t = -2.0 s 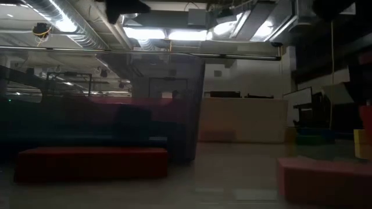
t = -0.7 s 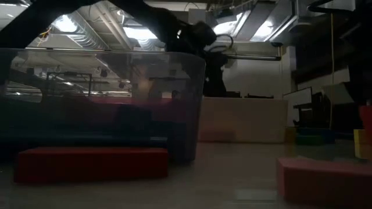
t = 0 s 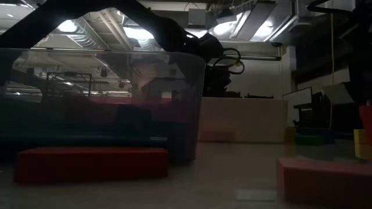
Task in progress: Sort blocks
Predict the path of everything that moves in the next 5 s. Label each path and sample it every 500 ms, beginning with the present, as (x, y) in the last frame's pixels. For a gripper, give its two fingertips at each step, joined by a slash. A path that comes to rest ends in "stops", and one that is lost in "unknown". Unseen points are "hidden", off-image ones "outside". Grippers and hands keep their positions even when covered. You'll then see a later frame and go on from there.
robot's left gripper: (223, 116)/(228, 115) (223, 121)/(228, 121) (220, 128)/(225, 129) (223, 126)/(226, 127) (225, 122)/(232, 123) (228, 128)/(235, 129) (222, 132)/(227, 133) (222, 132)/(225, 132) (223, 131)/(225, 132) (226, 126)/(230, 131) (231, 115)/(235, 118)

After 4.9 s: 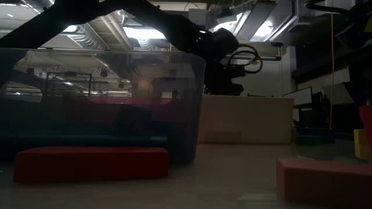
robot's left gripper: (233, 113)/(238, 116) (223, 119)/(227, 121) (225, 120)/(229, 121) (225, 119)/(229, 121) (226, 119)/(230, 120) (226, 120)/(229, 122) (220, 126)/(225, 126) (221, 129)/(226, 130) (224, 123)/(231, 122) (226, 124)/(235, 123) (224, 133)/(233, 133)

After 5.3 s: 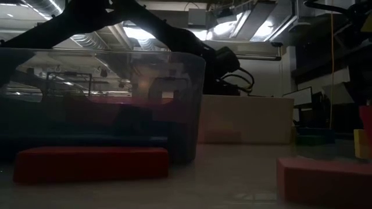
yellow block: hidden hidden hidden hidden hidden hidden hidden hidden (214, 71) (217, 78) hidden
robot's left gripper: (225, 132)/(231, 133) (226, 121)/(231, 121) (184, 62)/(186, 59) (99, 35)/(102, 30) (37, 78)/(41, 78) (33, 99)/(36, 99) (56, 102)/(60, 101) (84, 101)/(90, 97) (123, 90)/(129, 82) (133, 88)/(139, 82) (146, 79)/(151, 72)
robot's right gripper: outside outside outside (301, 82)/(304, 80) (240, 85)/(252, 88) (238, 110)/(252, 113) (241, 133)/(253, 135) (225, 116)/(233, 119) (200, 65)/(207, 74) (220, 79)/(226, 84) (212, 79)/(226, 87)

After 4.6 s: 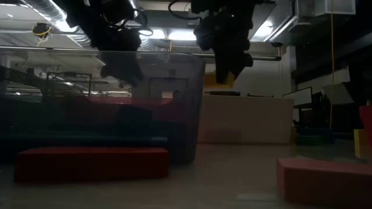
dark blue block: hidden hidden hidden hidden hidden hidden (177, 65) (173, 48) (166, 20) (150, 76) (141, 127)
robot's left gripper: (136, 86)/(141, 81) (145, 80)/(150, 73) (145, 80)/(150, 73) (145, 80)/(150, 73) (145, 80)/(150, 74) (141, 82)/(145, 77) (137, 85)/(141, 81) (134, 88)/(138, 84) stops
robot's right gripper: (220, 79)/(226, 84) (210, 82)/(225, 89) (204, 100)/(217, 104) (209, 126)/(223, 128) (212, 134)/(223, 135) (212, 126)/(219, 128) (186, 82)/(192, 87) (156, 41)/(164, 51) (156, 3)/(166, 21) (152, 16)/(166, 36) (143, 17)/(165, 49)

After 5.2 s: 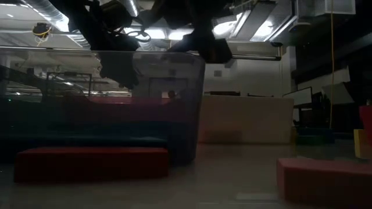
robot's right gripper: (142, 23)/(161, 51) (147, 33)/(160, 56) (178, 24)/(184, 42) (197, 59)/(205, 66) (203, 71)/(209, 75) (202, 87)/(208, 89) (205, 93)/(207, 94) (209, 99)/(208, 98) (207, 115)/(205, 115) (203, 117)/(201, 117) (201, 116)/(199, 116)

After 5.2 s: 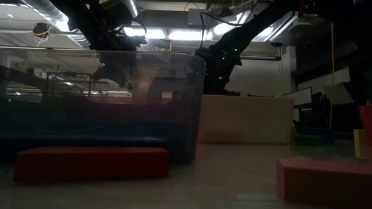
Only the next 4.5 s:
robot's left gripper: (132, 89)/(140, 83) (132, 89)/(140, 83) (132, 89)/(140, 83) (132, 89)/(140, 83) (132, 89)/(140, 83) (132, 89)/(140, 83) (132, 89)/(140, 83) (132, 89)/(140, 83) (126, 86)/(132, 80) (125, 77)/(129, 71)
robot's right gripper: (201, 116)/(199, 116) (198, 122)/(196, 122) (203, 127)/(201, 128) (214, 124)/(211, 126) (207, 129)/(203, 129) (208, 135)/(204, 134) (209, 115)/(208, 115) (171, 79)/(171, 78) (158, 80)/(160, 78) (167, 48)/(173, 50)

